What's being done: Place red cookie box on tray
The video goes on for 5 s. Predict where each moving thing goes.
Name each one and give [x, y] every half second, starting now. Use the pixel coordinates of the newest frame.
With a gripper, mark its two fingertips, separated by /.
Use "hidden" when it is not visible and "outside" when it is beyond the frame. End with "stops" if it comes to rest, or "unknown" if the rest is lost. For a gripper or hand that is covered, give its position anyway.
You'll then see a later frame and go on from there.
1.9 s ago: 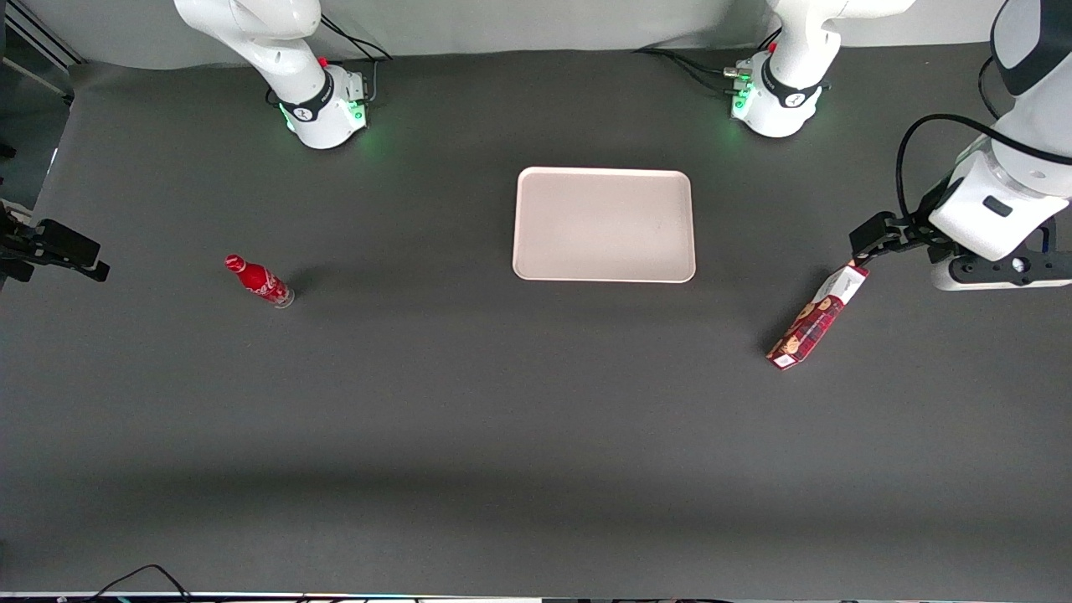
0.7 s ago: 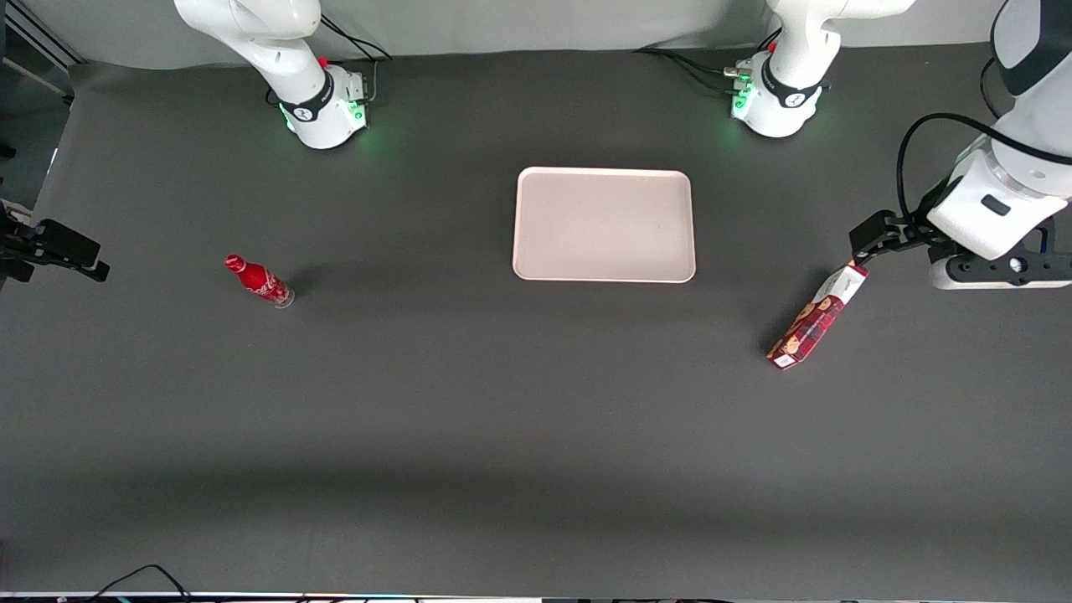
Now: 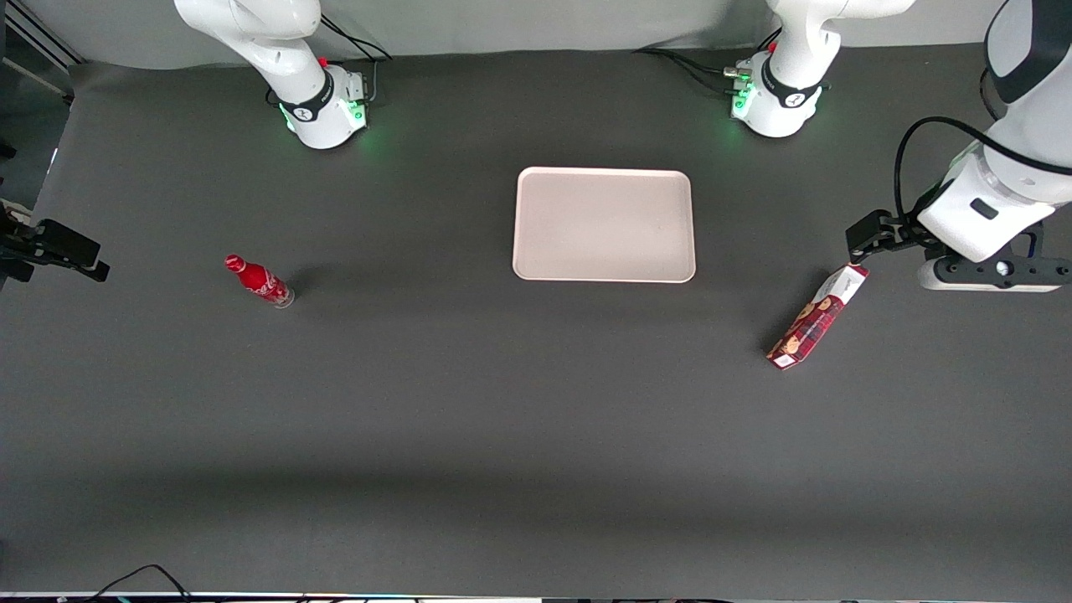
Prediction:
red cookie box: [817, 317] [817, 317] [817, 317] [817, 317] [817, 317] [817, 317] [818, 317] [819, 317] [820, 318] [870, 289] [929, 254]
gripper: [855, 257]/[924, 258] [851, 254]/[919, 258] [842, 259]/[904, 270] [827, 267]/[883, 282] [808, 278]/[856, 299] [804, 299]/[848, 322] [798, 297]/[840, 320] [798, 305]/[827, 322] [809, 313]/[815, 316] [842, 313]/[847, 316] [920, 250]/[926, 254]

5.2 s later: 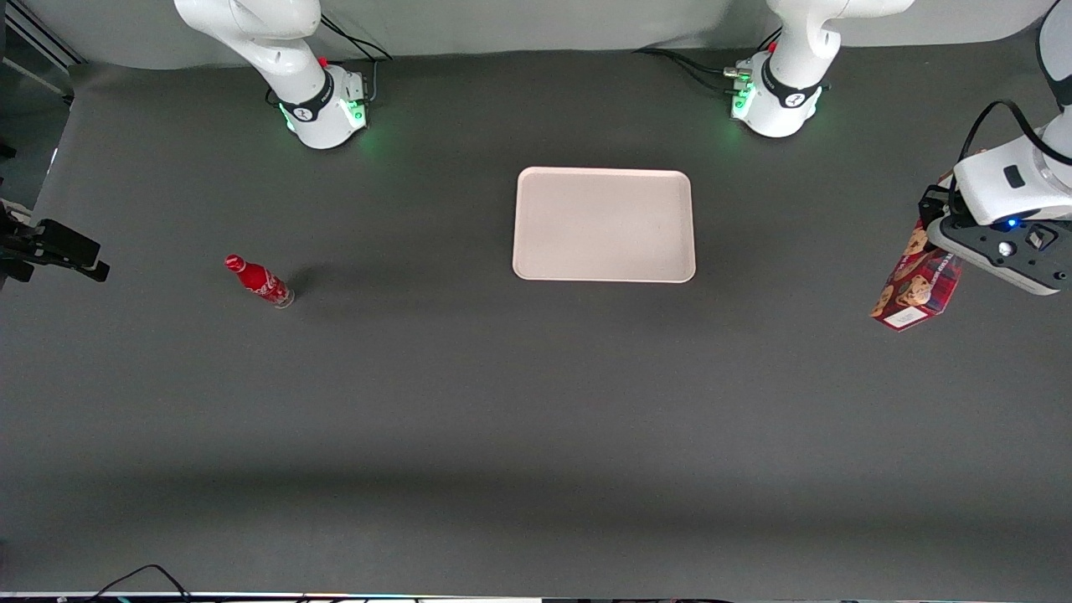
red cookie box: [948, 243] [872, 234] [804, 227] [735, 220] [675, 215] [671, 216] stops
gripper: [928, 245]/[935, 249] [859, 238]/[866, 240] [720, 215]/[726, 216] [681, 218]/[686, 218] [666, 212]/[671, 212] [650, 206]/[655, 206] [657, 213]/[662, 213] [660, 221]/[665, 221] [647, 220]/[678, 220] [640, 221]/[682, 221] [667, 225]/[719, 222]

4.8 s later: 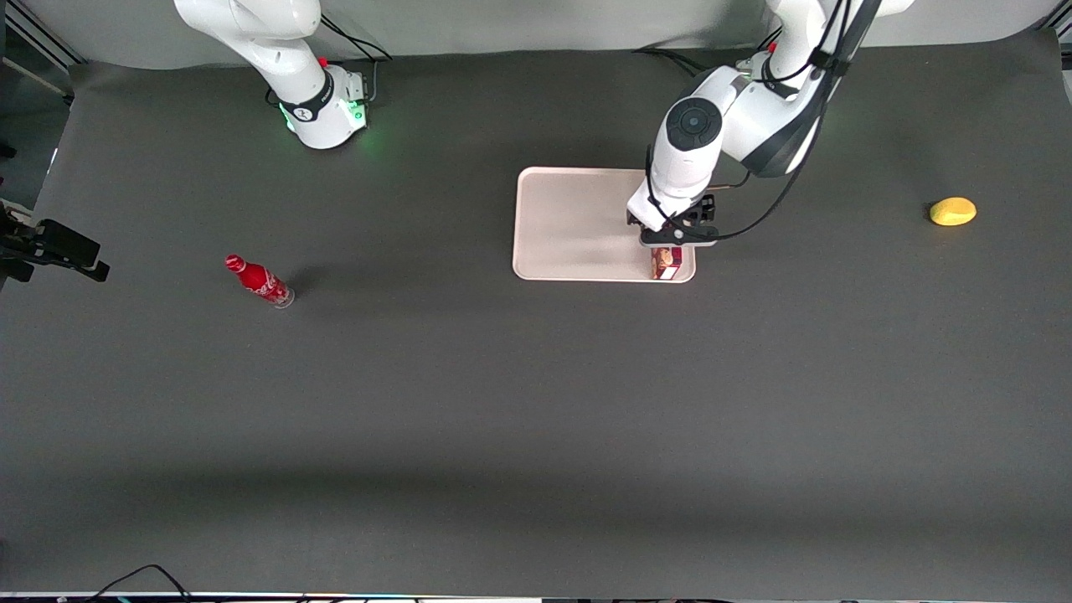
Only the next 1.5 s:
gripper: [644, 225]/[690, 223] [724, 228]/[785, 227] [871, 223]/[944, 220] [885, 224]/[959, 222]

